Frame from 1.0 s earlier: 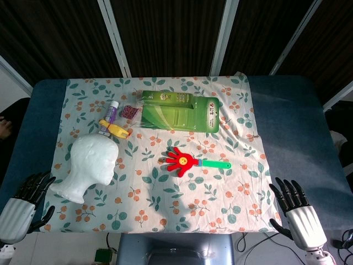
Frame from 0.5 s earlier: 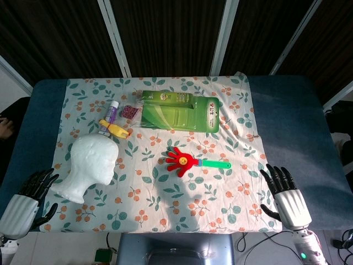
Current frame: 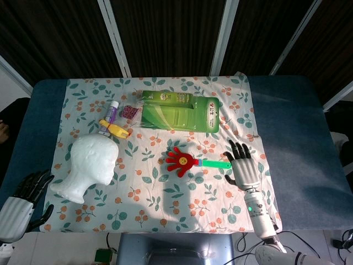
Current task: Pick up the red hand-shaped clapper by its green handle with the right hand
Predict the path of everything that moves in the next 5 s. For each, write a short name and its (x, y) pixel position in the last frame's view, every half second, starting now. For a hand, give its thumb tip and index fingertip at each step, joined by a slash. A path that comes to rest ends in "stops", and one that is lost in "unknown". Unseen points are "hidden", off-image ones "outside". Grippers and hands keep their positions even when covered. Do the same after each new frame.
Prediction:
red hand-shaped clapper with green handle: (194, 162) (194, 162) (194, 162) (194, 162) (194, 161) (193, 159) (192, 153) (188, 149) (198, 152) (191, 172) (189, 177)
right robot hand: (226, 175)/(224, 153) (209, 168)/(208, 156) (207, 169)/(206, 158) (206, 168)/(205, 158) (206, 167)/(206, 158) (205, 167)/(207, 160) (203, 165)/(206, 159) (194, 162)/(199, 155) (203, 167)/(210, 157) (199, 182)/(201, 174) (198, 192)/(200, 179)

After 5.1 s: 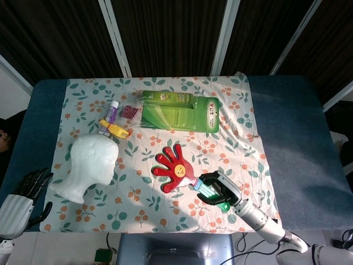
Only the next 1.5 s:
right robot hand: (198, 194)/(200, 180) (196, 195)/(198, 182) (195, 194)/(197, 184) (207, 193)/(204, 170)

